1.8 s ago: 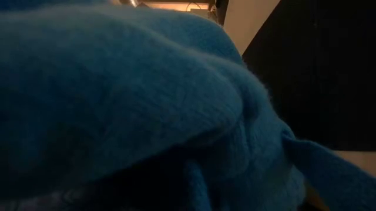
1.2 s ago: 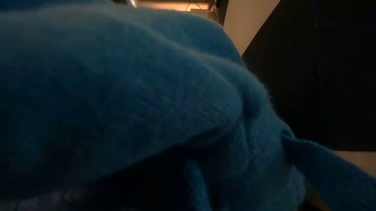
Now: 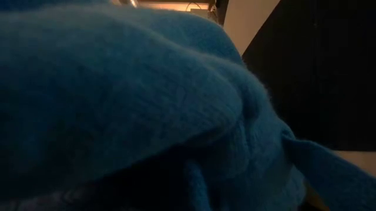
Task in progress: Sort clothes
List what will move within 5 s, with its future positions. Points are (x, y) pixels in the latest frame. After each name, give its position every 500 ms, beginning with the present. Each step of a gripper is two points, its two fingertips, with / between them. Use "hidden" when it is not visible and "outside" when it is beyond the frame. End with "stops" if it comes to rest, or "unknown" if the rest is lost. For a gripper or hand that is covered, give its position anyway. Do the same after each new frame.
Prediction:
blue knit garment: (144, 108) (144, 108) (157, 116) (147, 108) (112, 73) (79, 62) (106, 57) (133, 52) (147, 55) (151, 35) (162, 9)

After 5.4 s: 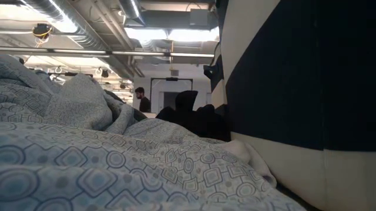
white geometric patterned garment: (117, 154) (117, 154) (117, 154) (117, 154) (117, 154) (117, 154) (117, 154) (117, 154) (117, 154) (117, 147) (115, 140)

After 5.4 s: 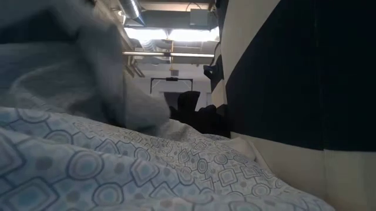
white geometric patterned garment: (115, 134) (123, 116) (129, 102) (127, 102) (124, 102) (120, 102) (116, 101) (114, 98) (109, 90) (111, 65) (131, 38)

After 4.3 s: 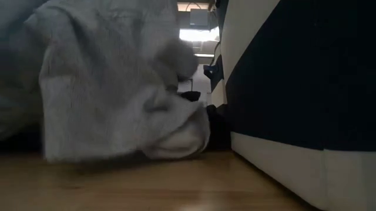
white geometric patterned garment: (103, 76) (123, 49) (142, 28) (161, 16) (179, 5) hidden hidden hidden hidden hidden hidden

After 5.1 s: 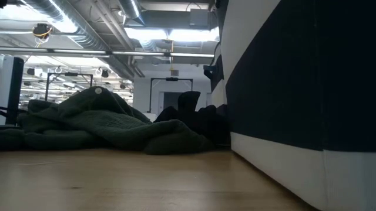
dark green garment: (103, 126) (103, 126) (103, 126) (103, 126) (101, 127) (110, 129) (112, 129) (115, 128) (101, 94) (132, 56) (134, 46)
black garment: (193, 123) (193, 123) (193, 123) (193, 123) (191, 123) (197, 124) (199, 124) (202, 124) (195, 125) (190, 125) (190, 125)
black robot gripper: outside outside outside outside (81, 117)/(90, 112) (93, 128)/(99, 125) (95, 128)/(100, 126) (93, 109)/(99, 107) (91, 36)/(98, 34) outside outside

